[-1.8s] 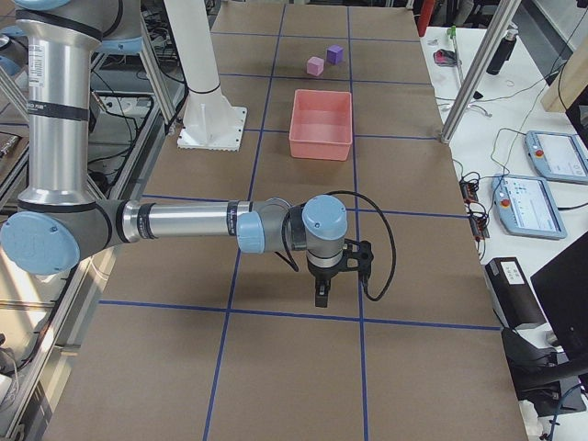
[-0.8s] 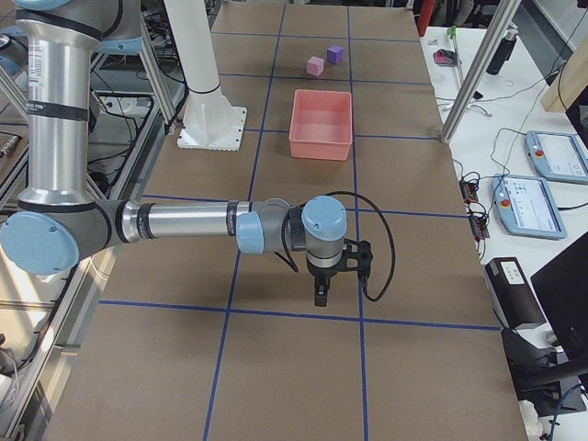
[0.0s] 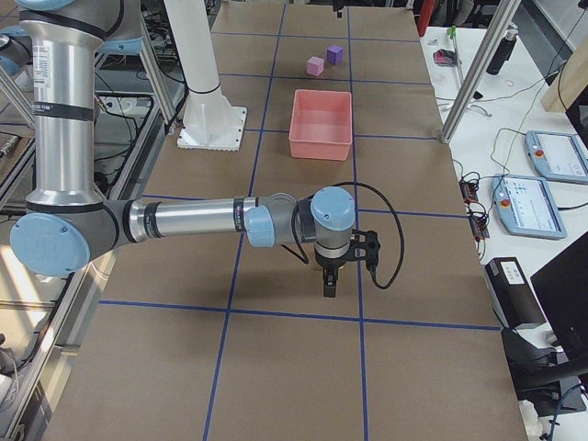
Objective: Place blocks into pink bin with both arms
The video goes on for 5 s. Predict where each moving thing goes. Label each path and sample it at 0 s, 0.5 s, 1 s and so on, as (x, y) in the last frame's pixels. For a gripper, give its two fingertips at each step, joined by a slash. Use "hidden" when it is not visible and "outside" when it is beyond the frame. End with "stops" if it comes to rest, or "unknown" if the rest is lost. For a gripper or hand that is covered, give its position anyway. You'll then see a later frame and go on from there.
pink cube: (315, 66) (315, 66) (315, 66) (315, 66) (315, 66) (315, 66) (314, 66) (313, 66) (313, 64) (317, 56) (321, 47)
robot's left gripper: (336, 10)/(339, 16) (326, 30)/(331, 37) (323, 44)/(318, 53) (325, 48)/(316, 56) (325, 52)/(316, 60) (323, 56)/(314, 64) (323, 60)/(314, 68) (321, 63)/(314, 71) (314, 58)/(310, 64) (321, 46)/(319, 52) (324, 46)/(323, 51)
robot's right gripper: (331, 259)/(330, 290) (330, 260)/(329, 291) (331, 257)/(331, 288) (331, 251)/(330, 282) (331, 249)/(329, 281) (331, 249)/(329, 280) (330, 249)/(329, 280) (330, 249)/(329, 280) (335, 237)/(334, 268) (330, 199)/(333, 225) (307, 187)/(320, 207)

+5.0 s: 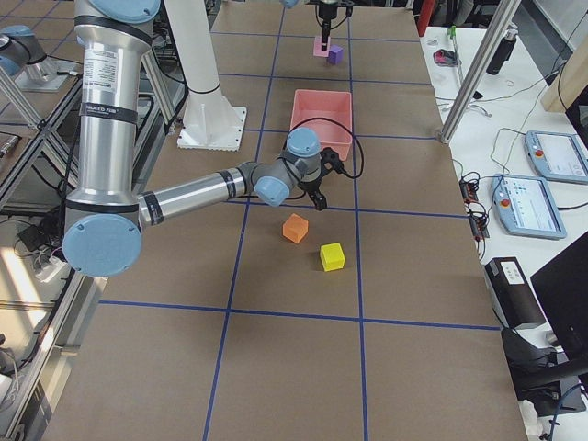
pink cube: (322, 47) (319, 55) (315, 64) (313, 77) (313, 100) (318, 115) (322, 125) stops
orange cube: (295, 228) (295, 228) (295, 228) (295, 228) (295, 229) (295, 229) (294, 228) (296, 216) (307, 175) (318, 135) (317, 118)
robot's left gripper: (324, 46)/(323, 51) (323, 55)/(323, 61) (319, 63)/(320, 69) (313, 79)/(314, 85) (314, 99)/(315, 106) (315, 104)/(318, 112) (316, 101)/(319, 110) (317, 98)/(321, 106) (328, 71)/(329, 79) (342, 35)/(337, 46) (344, 29)/(339, 39)
robot's right gripper: (306, 187)/(320, 207) (296, 204)/(314, 220) (296, 206)/(314, 221) (295, 210)/(312, 225) (292, 214)/(310, 230) (291, 217)/(308, 233) (289, 218)/(305, 234) (290, 214)/(300, 226) (308, 192)/(317, 206) (328, 127)/(332, 142) (317, 106)/(317, 119)

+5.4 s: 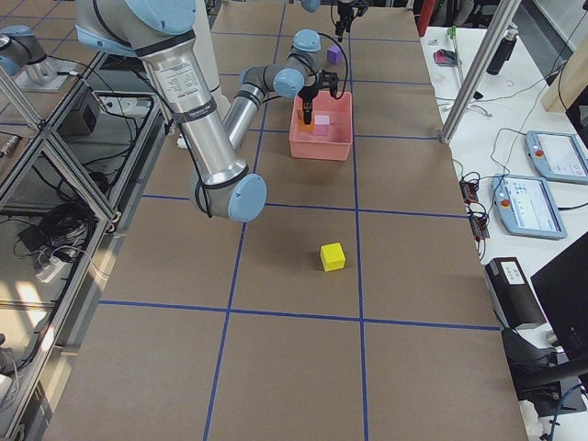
purple cube: (334, 54) (334, 54) (334, 54) (334, 54) (334, 54) (334, 54) (334, 54) (333, 55) (329, 58) (324, 63) (320, 72)
orange cube: (306, 120) (306, 121) (307, 123) (308, 125) (309, 127) (307, 128) (306, 132) (311, 141) hidden hidden hidden
robot's left gripper: (347, 33)/(339, 42) (345, 34)/(336, 43) (342, 37)/(335, 46) (341, 42)/(334, 50) (339, 46)/(333, 54) (339, 47)/(332, 55) (337, 49)/(330, 57) (334, 51)/(330, 56) (336, 31)/(332, 36) (331, 36)/(332, 40) (318, 72)/(319, 79)
robot's right gripper: (307, 112)/(307, 124) (307, 112)/(307, 124) (310, 115)/(310, 126) (311, 117)/(311, 129) (311, 120)/(310, 131) (307, 121)/(307, 132) (307, 117)/(306, 132) (310, 106)/(310, 123) (322, 106)/(321, 123) (342, 134)/(347, 152) (343, 183)/(353, 202)

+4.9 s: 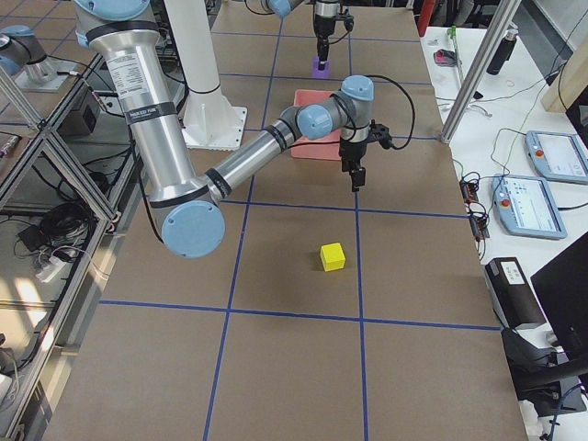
purple cube: (321, 67) (320, 87) (319, 98) (318, 104) (318, 108) stops
yellow cube: (333, 256) (333, 256) (333, 256) (333, 256) (332, 256) (332, 256) (332, 255) (342, 236) (331, 190) (318, 144) (308, 112)
robot's left gripper: (320, 64)/(321, 70) (319, 89)/(320, 96) (320, 90)/(321, 99) (320, 85)/(321, 97) (320, 84)/(321, 96) (320, 84)/(321, 96) (320, 84)/(321, 96) (320, 80)/(321, 91) (327, 53)/(324, 65) (339, 22)/(333, 34) (342, 12)/(336, 23)
robot's right gripper: (345, 171)/(355, 189) (339, 217)/(349, 238) (337, 234)/(347, 256) (336, 240)/(345, 262) (334, 239)/(343, 261) (330, 241)/(339, 263) (330, 243)/(339, 262) (341, 229)/(349, 244) (354, 156)/(361, 171) (331, 106)/(333, 119) (307, 103)/(309, 114)

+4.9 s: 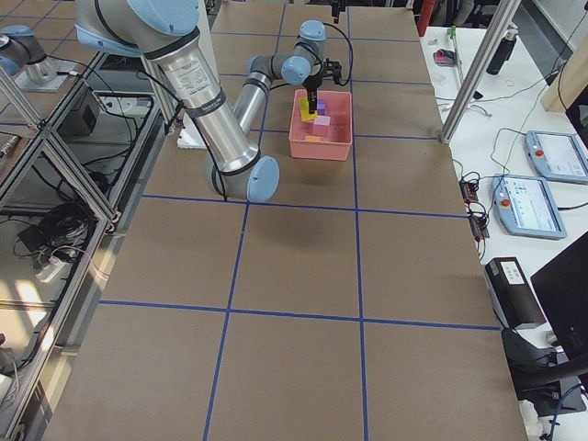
yellow cube: (309, 108) (307, 123) hidden hidden hidden hidden (306, 128) stops
robot's left gripper: (342, 12)/(336, 23) (342, 11)/(336, 22) (340, 11)/(334, 22) (340, 5)/(336, 17) (337, 2)/(334, 14) outside/(325, 3) outside outside stops
robot's right gripper: (311, 102)/(312, 114) (305, 101)/(307, 114) (312, 96)/(314, 113) (336, 110)/(336, 129) (356, 141)/(354, 161) (344, 200)/(345, 225) (319, 267)/(320, 299) (312, 280)/(310, 314) (311, 289)/(308, 323) (316, 287)/(316, 321) (318, 282)/(318, 316)

